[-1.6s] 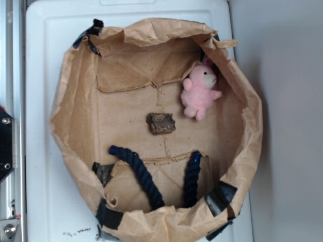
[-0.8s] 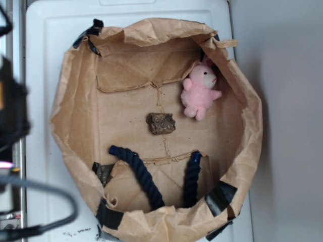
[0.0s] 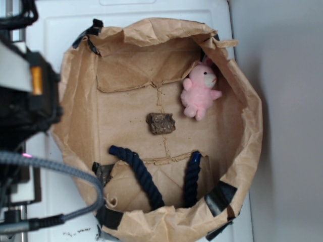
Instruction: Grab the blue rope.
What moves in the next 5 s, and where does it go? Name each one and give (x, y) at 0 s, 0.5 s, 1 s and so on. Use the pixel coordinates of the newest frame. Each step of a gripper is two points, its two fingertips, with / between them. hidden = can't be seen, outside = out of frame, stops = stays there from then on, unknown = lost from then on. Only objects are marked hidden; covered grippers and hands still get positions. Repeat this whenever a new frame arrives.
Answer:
black robot gripper: (18, 124)/(48, 124) (82, 124)/(116, 124) (122, 126)/(156, 126) (122, 132)/(154, 133) (111, 139)/(144, 141) (114, 138)/(147, 140) (129, 134)/(164, 135) (141, 150)/(176, 151) (139, 167)/(174, 170) (120, 166)/(153, 173) (104, 172)/(134, 178)

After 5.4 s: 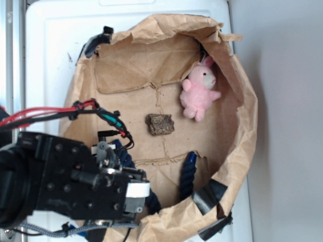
blue rope: (157, 180) (159, 180) (162, 179) (167, 176) (171, 173) stops
black robot gripper: (105, 172)/(135, 178) (121, 169)/(151, 174) (136, 167)/(168, 170) (151, 167)/(170, 169) (150, 170)/(157, 171) (124, 166)/(132, 167) (98, 161)/(119, 157) (103, 161)/(129, 152) (108, 160)/(139, 147) (130, 159)/(160, 145) (146, 160)/(173, 147)

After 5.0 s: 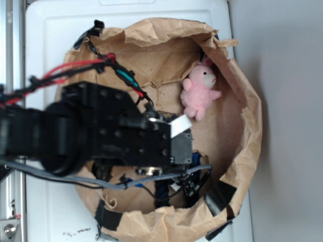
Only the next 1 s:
blue rope: (171, 173) (165, 173) (159, 172)
black robot gripper: (146, 160)/(173, 147) (145, 154)/(164, 144) (143, 147)/(155, 141)

